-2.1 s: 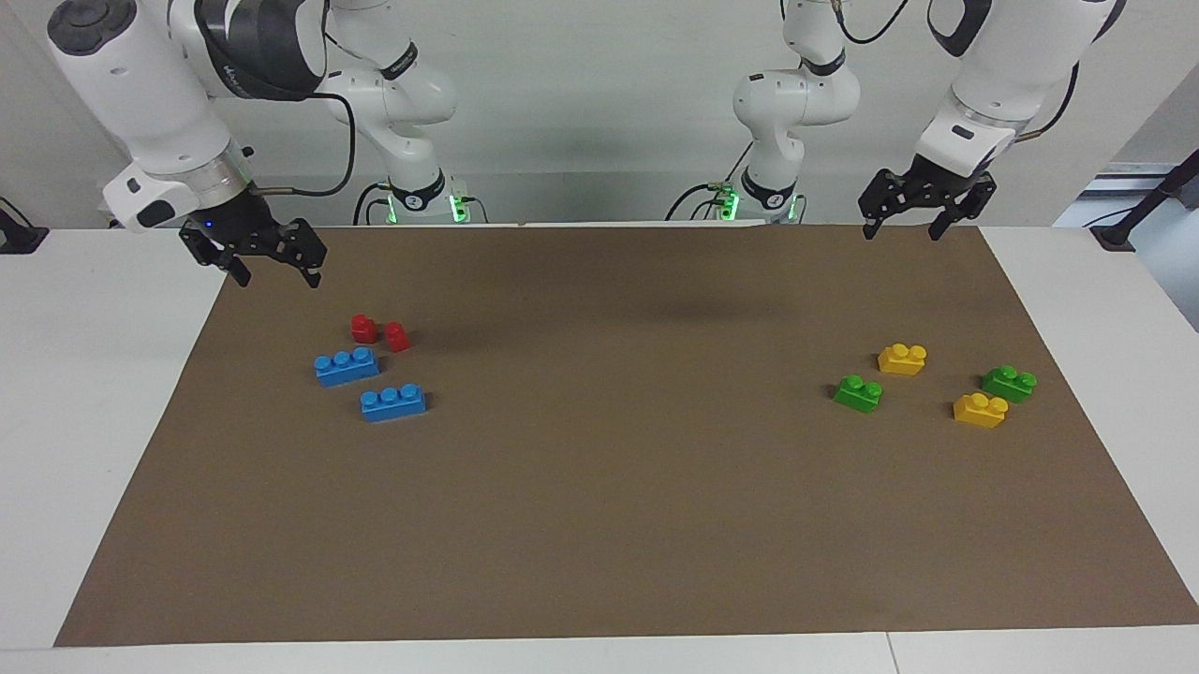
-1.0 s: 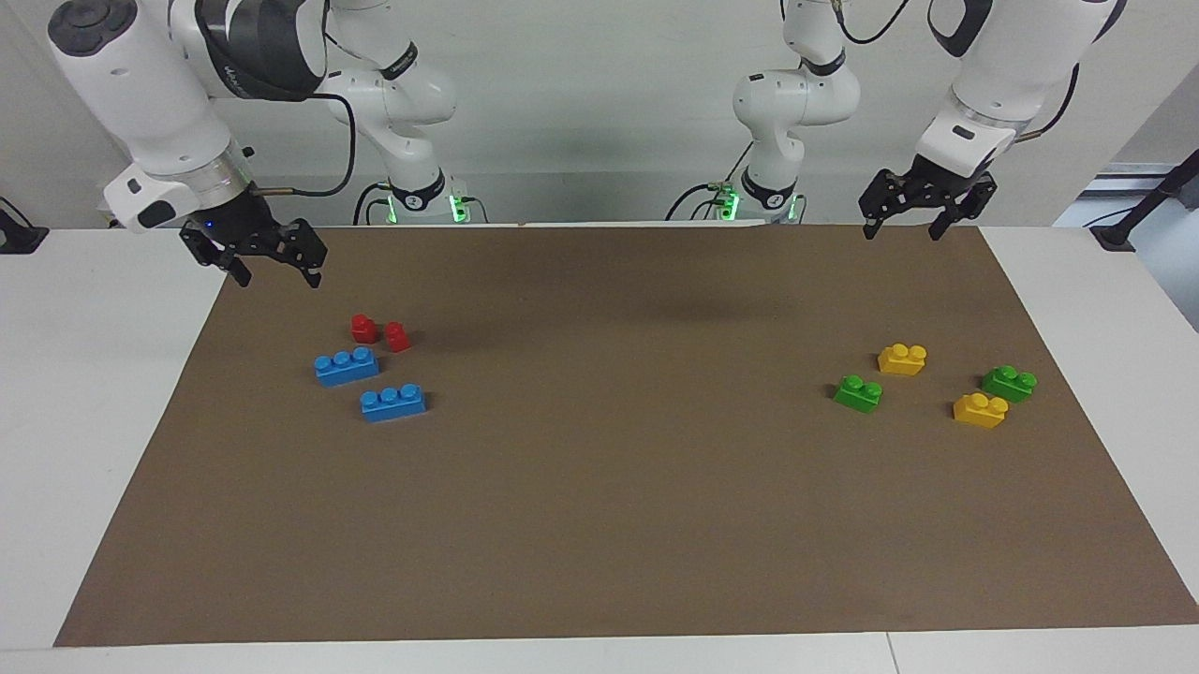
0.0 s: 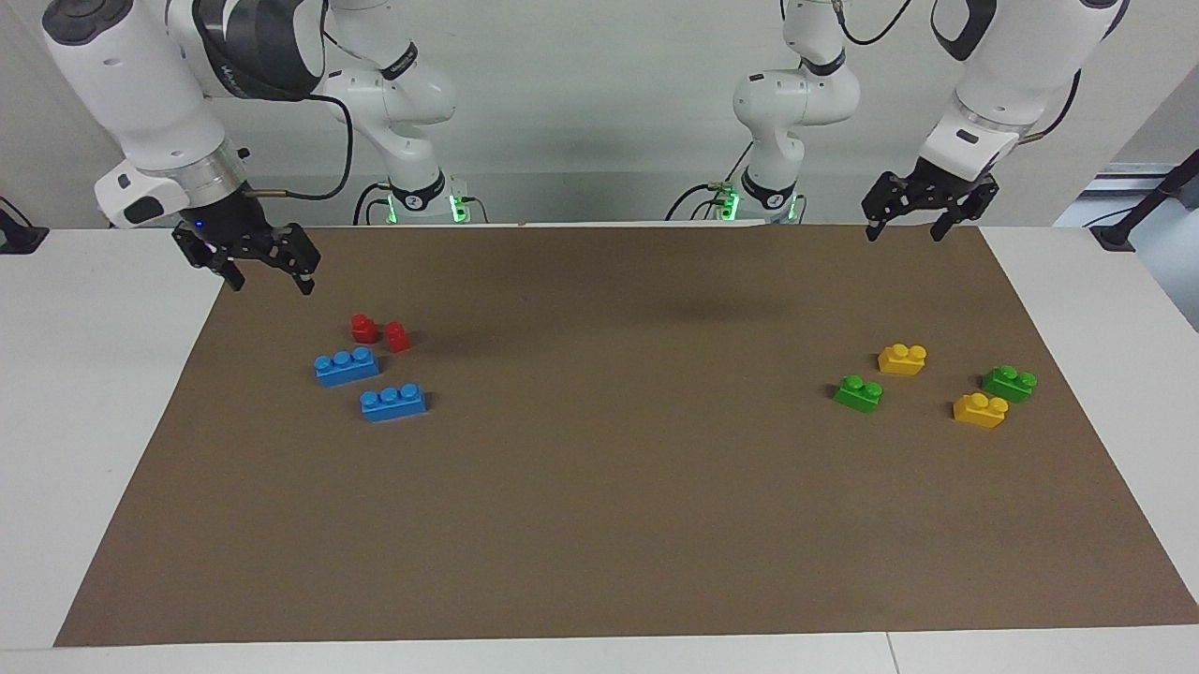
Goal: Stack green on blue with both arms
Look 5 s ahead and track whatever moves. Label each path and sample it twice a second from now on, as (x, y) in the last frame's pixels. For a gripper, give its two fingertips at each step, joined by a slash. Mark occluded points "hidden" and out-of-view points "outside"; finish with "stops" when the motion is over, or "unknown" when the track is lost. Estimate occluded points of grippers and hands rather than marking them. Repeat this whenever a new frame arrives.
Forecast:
robot's left gripper: (876, 240)/(934, 237) (880, 255)/(931, 244) (883, 286)/(918, 262) (891, 331)/(911, 298) (882, 371)/(895, 334) (883, 395)/(890, 355) (876, 411)/(883, 371) (872, 423)/(878, 383) stops
robot's right gripper: (243, 286)/(306, 293) (246, 309)/(298, 328) (291, 334)/(313, 373) (331, 355)/(329, 404) (346, 364)/(347, 412) (357, 370)/(358, 417) (358, 375)/(356, 422) (361, 379)/(357, 425) (368, 383)/(363, 428) (373, 386)/(367, 430) (388, 393)/(385, 430)

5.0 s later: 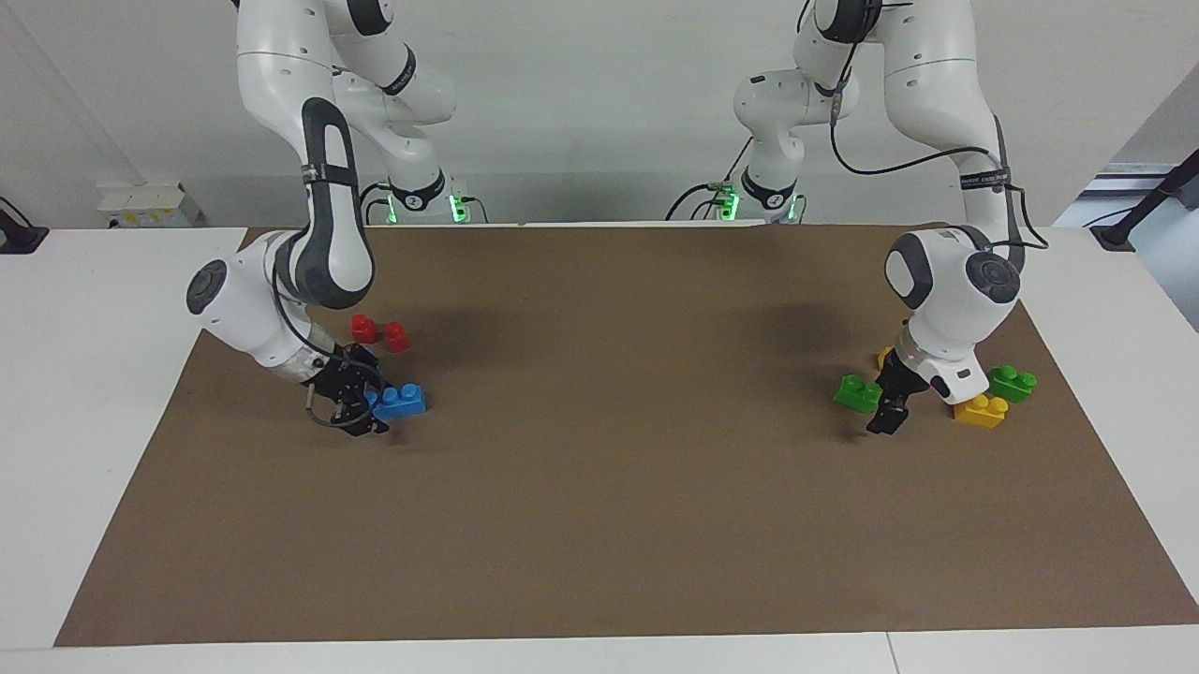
long blue brick: (393, 403) (393, 403) (394, 403) (397, 406) (413, 401) (474, 386) (563, 361) (603, 361) stops
green brick: (858, 393) (858, 393) (858, 395) (856, 397) (856, 397) (861, 393) (864, 380) (815, 363) (739, 344) (685, 326) (654, 324)
robot's left gripper: (877, 430)/(882, 390) (876, 431)/(881, 391) (875, 423)/(877, 405) (874, 423)/(876, 407) (873, 423)/(875, 408) (878, 419)/(880, 403) (898, 403)/(894, 386) (834, 381)/(826, 364) (753, 360)/(746, 343) (703, 343)/(698, 327) (676, 342)/(671, 327)
robot's right gripper: (387, 391)/(384, 431) (387, 396)/(383, 428) (376, 397)/(372, 429) (376, 407)/(373, 423) (385, 403)/(384, 420) (464, 382)/(463, 400) (545, 359)/(545, 376) (583, 358)/(580, 375) (588, 355)/(586, 370) stops

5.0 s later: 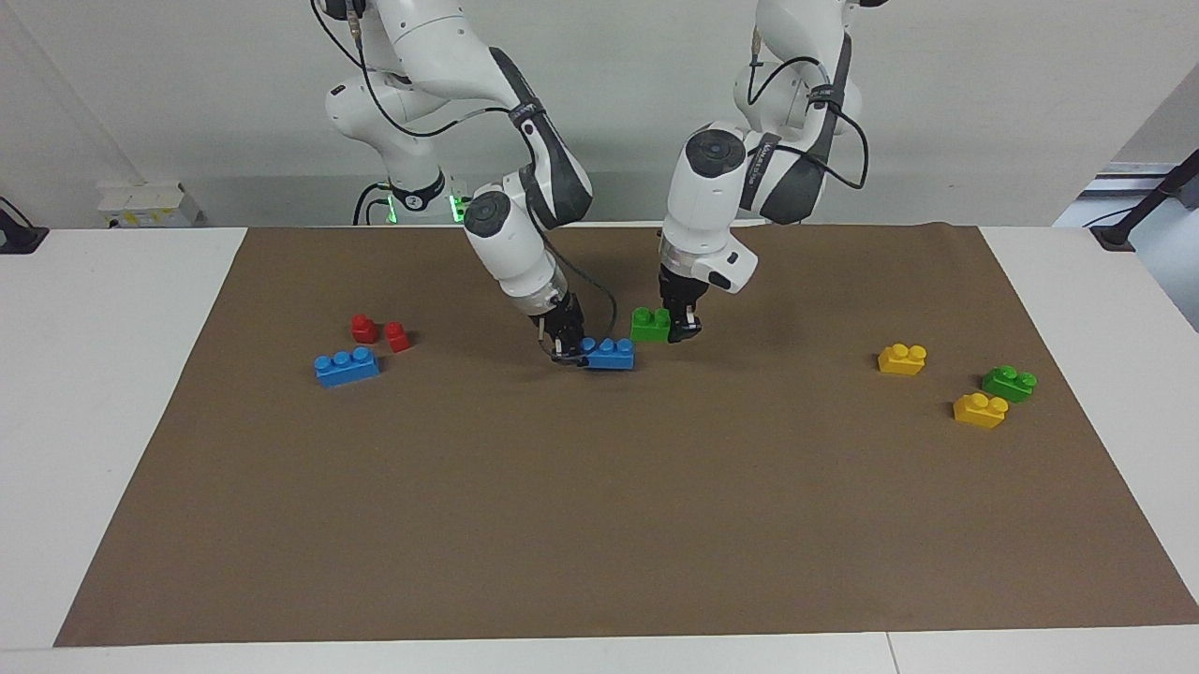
green brick: (652, 324) (628, 331) (621, 335) (617, 338) stops
robot's left gripper: (675, 343)/(669, 327) (649, 349)/(645, 333) (644, 353)/(640, 338) (639, 356)/(635, 341) (637, 358)/(634, 343) (636, 359)/(633, 344) (639, 368)/(631, 328) (674, 383)/(667, 342) (751, 399)/(745, 356) (811, 395)/(822, 353) (859, 357)/(895, 329)
robot's right gripper: (586, 350)/(585, 365) (587, 351)/(586, 365) (586, 352)/(585, 366) (586, 352)/(584, 367) (585, 353)/(584, 367) (585, 353)/(584, 367) (585, 353)/(584, 367) (585, 353)/(583, 368) (579, 341)/(574, 379) (531, 352)/(532, 392) (458, 355)/(479, 388)

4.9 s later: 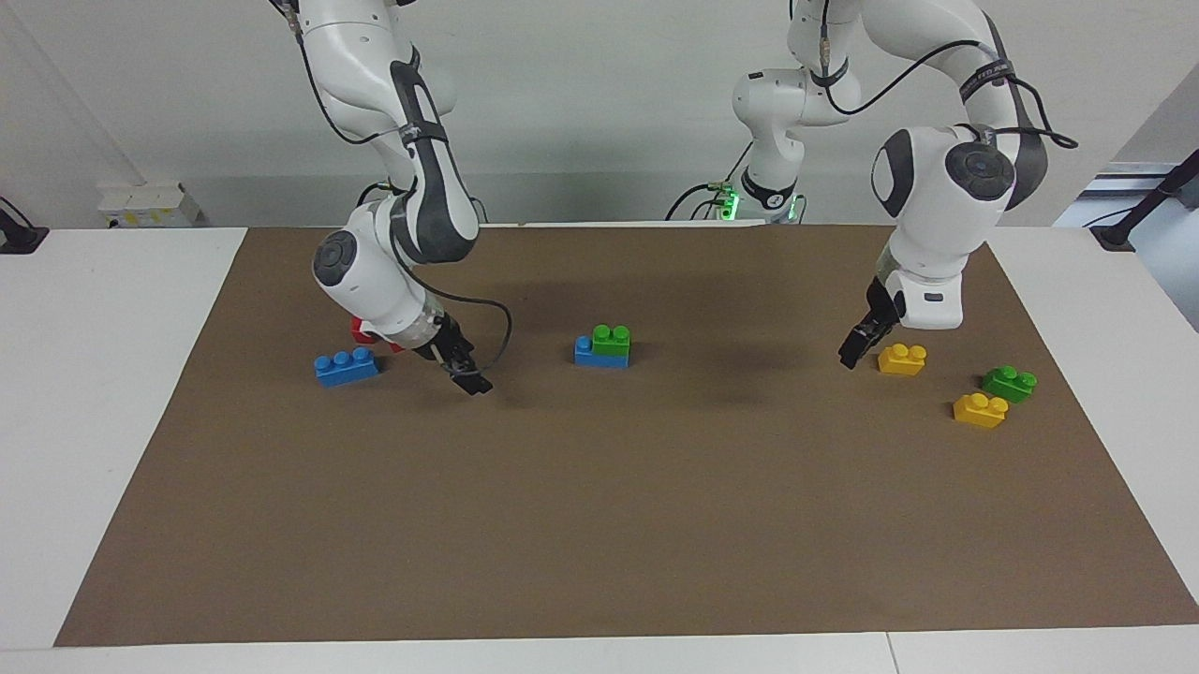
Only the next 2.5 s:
robot's left gripper: (851, 365)/(882, 332) (893, 320)/(944, 305) (892, 271)/(948, 260) (890, 258)/(946, 247) (897, 247)/(958, 243) (897, 245)/(960, 243)
robot's right gripper: (476, 354)/(492, 390) (395, 344)/(433, 365) (337, 327)/(389, 334) (312, 285)/(371, 286) (295, 272)/(358, 272) (293, 273)/(356, 273)

